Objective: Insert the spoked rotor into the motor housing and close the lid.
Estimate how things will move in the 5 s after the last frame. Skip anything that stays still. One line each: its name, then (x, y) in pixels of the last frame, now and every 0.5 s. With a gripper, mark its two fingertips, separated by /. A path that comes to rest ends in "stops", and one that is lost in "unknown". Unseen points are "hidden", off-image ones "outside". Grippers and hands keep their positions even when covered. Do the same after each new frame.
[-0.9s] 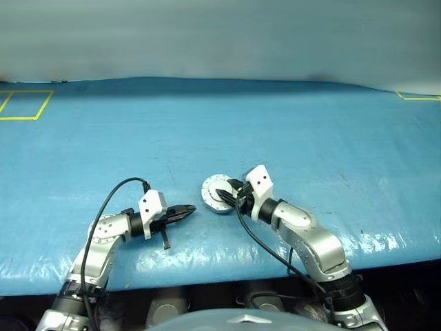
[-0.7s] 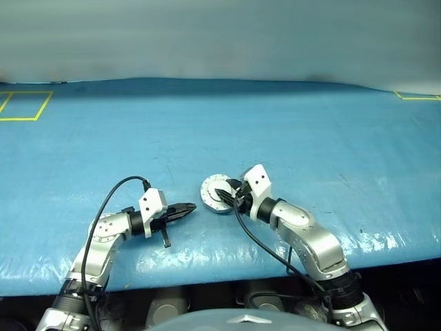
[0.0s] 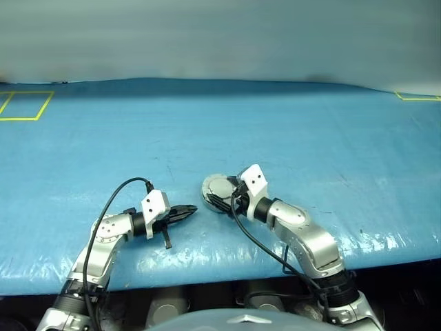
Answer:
round silver lid: (220, 191) (218, 192) (216, 191) (218, 192) (219, 193) (220, 193) (220, 193) (218, 193) (219, 194) (219, 191) (217, 180)
round metal motor housing: (220, 196) (219, 197) (217, 196) (218, 197) (219, 197) (220, 198) (220, 198) (219, 198) (219, 197) (219, 194) (217, 184)
left gripper: (197, 207)/(196, 209) (198, 209)/(198, 211) (200, 206)/(199, 208) (202, 196)/(202, 198) (205, 187)/(204, 190) (205, 190)/(205, 193) (205, 190)/(204, 193) (203, 190)/(201, 193) (201, 192)/(200, 195) (186, 182)/(186, 185) (166, 162)/(166, 166)
right gripper: (207, 194)/(227, 178) (209, 195)/(225, 179) (206, 195)/(223, 179) (207, 196)/(224, 180) (207, 197)/(226, 180) (210, 195)/(232, 178) (230, 177)/(247, 174) (224, 191)/(231, 197) (222, 198)/(226, 207) (223, 194)/(226, 203) (223, 181)/(226, 192)

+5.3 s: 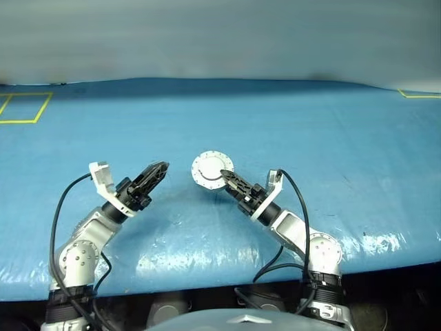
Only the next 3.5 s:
round silver lid: (213, 170) (201, 163) (196, 162) (199, 163) (193, 161) (175, 158) (163, 155) (155, 156)
round metal motor housing: (213, 172) (202, 166) (197, 165) (199, 165) (193, 164) (175, 161) (164, 159) (155, 161)
left gripper: (168, 163)/(167, 169) (181, 166)/(181, 177) (194, 162)/(193, 174) (203, 159)/(200, 171) (197, 157)/(195, 169) (178, 153)/(177, 165) (163, 150)/(159, 163) (138, 151)/(122, 166)
right gripper: (220, 170)/(223, 183) (211, 164)/(214, 179) (206, 162)/(210, 178) (208, 162)/(212, 178) (211, 161)/(214, 176) (213, 164)/(216, 174) (213, 166)/(220, 174) (214, 172)/(228, 177)

